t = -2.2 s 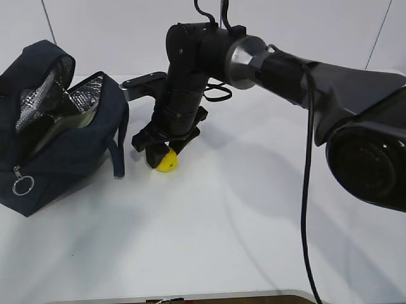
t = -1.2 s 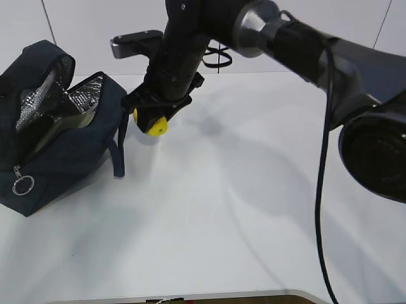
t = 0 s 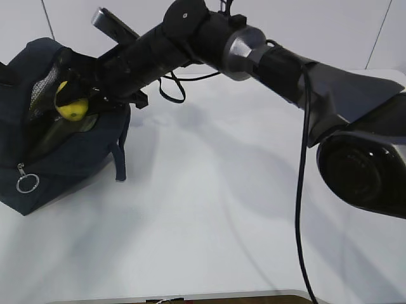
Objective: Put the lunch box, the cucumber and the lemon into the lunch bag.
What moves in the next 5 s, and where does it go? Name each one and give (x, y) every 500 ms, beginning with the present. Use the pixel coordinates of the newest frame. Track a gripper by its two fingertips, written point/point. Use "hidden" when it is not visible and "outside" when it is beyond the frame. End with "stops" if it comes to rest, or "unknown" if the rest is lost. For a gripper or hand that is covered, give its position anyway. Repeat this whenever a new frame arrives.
yellow lemon: (71, 101) (64, 117) (40, 120) (42, 119) (42, 119) (42, 119) (42, 119) (42, 119) (41, 119) (54, 119) (90, 118)
navy lunch bag: (57, 129) (57, 129) (57, 129) (57, 129) (57, 129) (57, 129) (57, 129) (57, 129) (57, 129) (67, 126) (97, 123)
pale green lunch box: (63, 136) (63, 136) (63, 136) (63, 136) (63, 136) (63, 136) (64, 136) (64, 136) (65, 136) (77, 133) (109, 129)
robot's left gripper: (6, 80)/(6, 80) (6, 80)/(6, 80) (6, 80)/(6, 80) (6, 81)/(6, 81) (6, 81)/(6, 81) (6, 81)/(6, 81) (6, 81)/(6, 81) (6, 81)/(6, 81) (6, 81)/(6, 81) (19, 76)/(19, 76) (44, 64)/(44, 64)
robot's right gripper: (63, 98)/(83, 106) (56, 97)/(83, 111) (51, 111)/(79, 122) (71, 89)/(101, 94) (112, 80)/(141, 81) (114, 103)/(142, 105) (111, 114)/(139, 116) (110, 114)/(137, 116) (123, 115)/(125, 115) (124, 104)/(125, 104) (128, 65)/(129, 64)

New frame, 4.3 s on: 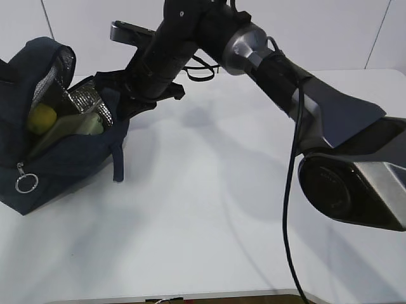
yellow lemon: (41, 119) (77, 118) (114, 118) (148, 118) (166, 121) (172, 122) stops
navy lunch bag: (56, 127) (86, 124) (115, 121) (151, 120) (173, 124) (178, 127) stops
pale green lunch box: (65, 135) (97, 130) (129, 126) (161, 123) (180, 123) (186, 124) hidden hidden hidden hidden hidden
robot's left gripper: (8, 78)/(8, 78) (37, 72)/(37, 72) (66, 63)/(66, 63) (122, 65)/(122, 65) (149, 80)/(149, 80) (155, 87)/(155, 87) (155, 87)/(155, 87) (149, 89)/(153, 82) (131, 81)/(138, 73) (82, 61)/(93, 58) (33, 6)/(46, 3)
robot's right gripper: (123, 114)/(124, 114) (128, 74)/(129, 74) (148, 75)/(149, 75) (200, 65)/(201, 65) (213, 68)/(213, 67) (216, 73)/(217, 72) (195, 68)/(216, 57) (204, 61)/(226, 49) (206, 16)/(233, 5) (225, 3)/outside outside

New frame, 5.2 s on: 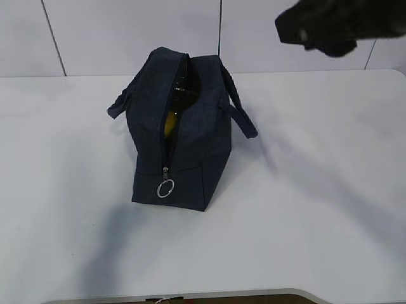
robot's right gripper: (282, 31)/(312, 13) (277, 81)/(306, 66) (262, 81)/(290, 67) (223, 131)/(247, 116) (194, 200)/(213, 181) (183, 230)/(201, 212) (170, 217)/(188, 199) (163, 202)/(181, 186) (157, 196)/(175, 181) (156, 203)/(174, 187) (151, 199)/(169, 183)

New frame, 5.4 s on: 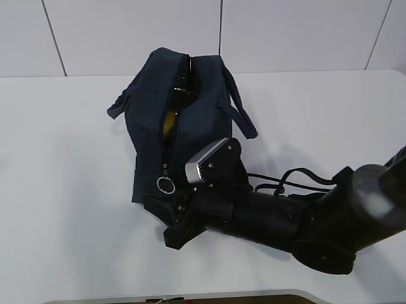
yellow lemon: (169, 124) (169, 124) (169, 124) (169, 124) (169, 124) (169, 124) hidden (182, 117) (178, 113) hidden hidden
navy lunch bag: (179, 129) (179, 129) (179, 129) (179, 129) (179, 129) (180, 128) (185, 125) (183, 123) (179, 122) (179, 120) (180, 117)
robot's left gripper: outside outside outside outside outside outside outside outside/(2, 151) (53, 151)/(63, 156) (97, 155)/(110, 165) (130, 144)/(143, 154)
robot's right gripper: (148, 201)/(165, 185) (147, 201)/(165, 185) (154, 194)/(165, 186) (160, 190)/(162, 188) (162, 191)/(162, 191) (158, 185)/(158, 185) (171, 175)/(171, 175) (179, 153)/(179, 153) (175, 137)/(175, 136) (174, 120)/(175, 120) (176, 110)/(176, 109)

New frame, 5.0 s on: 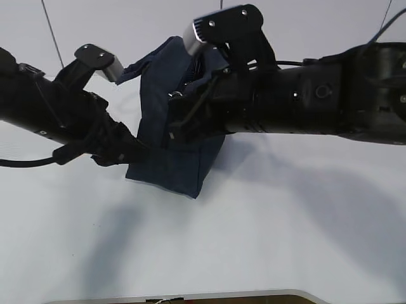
navy lunch bag: (180, 117) (181, 117) (181, 118) (181, 120) (178, 127) (179, 128) (180, 128) (180, 128) (174, 126) (165, 123) (165, 123)
robot's left gripper: (133, 143)/(146, 154) (147, 149)/(148, 149) (148, 152)/(148, 153) (149, 156)/(149, 156) (143, 173)/(144, 173) (143, 174)/(143, 174) (143, 174)/(143, 174) (143, 175)/(144, 175) (136, 166)/(139, 168) (89, 105)/(104, 102) (104, 41)/(118, 34)
robot's right gripper: (175, 106)/(175, 106) (174, 99)/(175, 99) (179, 72)/(179, 72) (185, 43)/(185, 43) (177, 32)/(177, 31) (186, 23)/(186, 23) (199, 24)/(199, 24) (201, 29)/(201, 29) (198, 29)/(199, 29) (195, 27)/(195, 27) (193, 27)/(194, 27)

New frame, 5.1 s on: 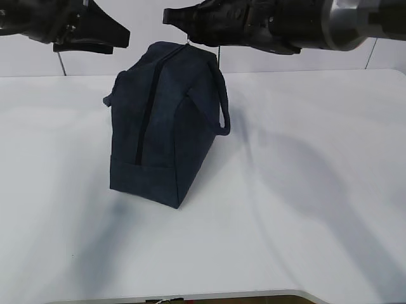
navy lunch bag: (165, 123) (165, 123) (163, 124) (164, 123) (160, 123) (157, 124) (158, 128) (159, 133) stops
robot's left gripper: (109, 43)/(122, 37) (126, 52)/(138, 47) (136, 76)/(146, 71) (135, 72)/(148, 62) (140, 72)/(142, 70) (140, 77)/(140, 77) (146, 77)/(146, 77) (143, 87)/(143, 87) (141, 87)/(141, 87) (136, 86)/(146, 83) (149, 77)/(156, 75)
robot's right gripper: (193, 27)/(193, 27) (193, 27)/(193, 27) (193, 27)/(193, 27) (192, 27)/(192, 27) (191, 27)/(191, 27) (191, 32)/(191, 32) (201, 37)/(201, 37) (198, 50)/(198, 50) (196, 59)/(196, 59) stops

